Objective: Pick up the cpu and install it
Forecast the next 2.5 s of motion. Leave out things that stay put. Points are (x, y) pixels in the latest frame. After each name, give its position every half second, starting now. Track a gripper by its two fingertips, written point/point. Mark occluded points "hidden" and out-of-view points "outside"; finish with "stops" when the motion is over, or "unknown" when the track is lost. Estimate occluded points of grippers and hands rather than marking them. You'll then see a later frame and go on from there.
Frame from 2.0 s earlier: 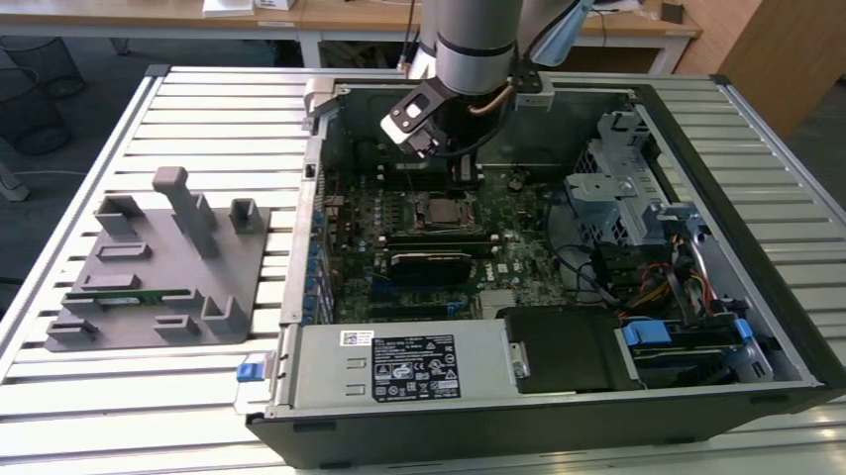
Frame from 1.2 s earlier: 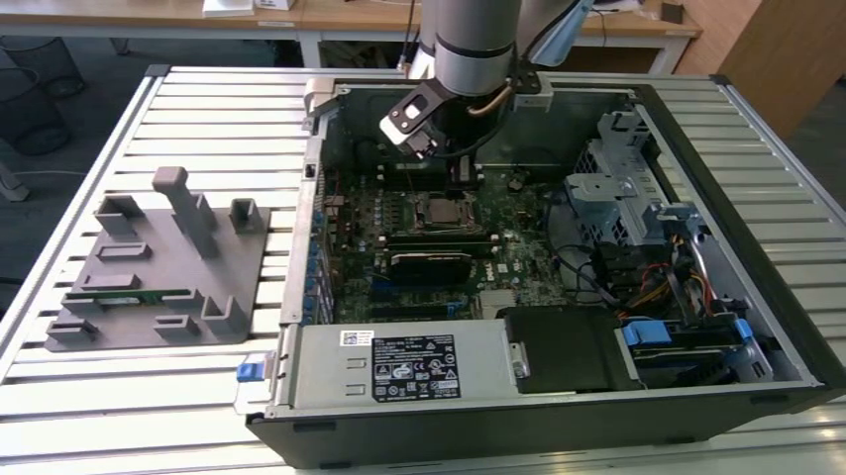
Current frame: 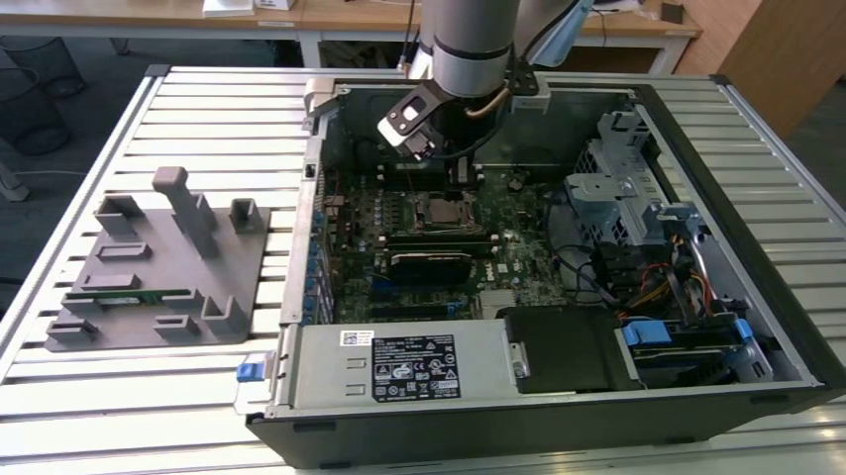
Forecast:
gripper: (451, 205)/(451, 204) (450, 205)/(450, 205) (444, 207)/(444, 206) (434, 208)/(434, 208) stops

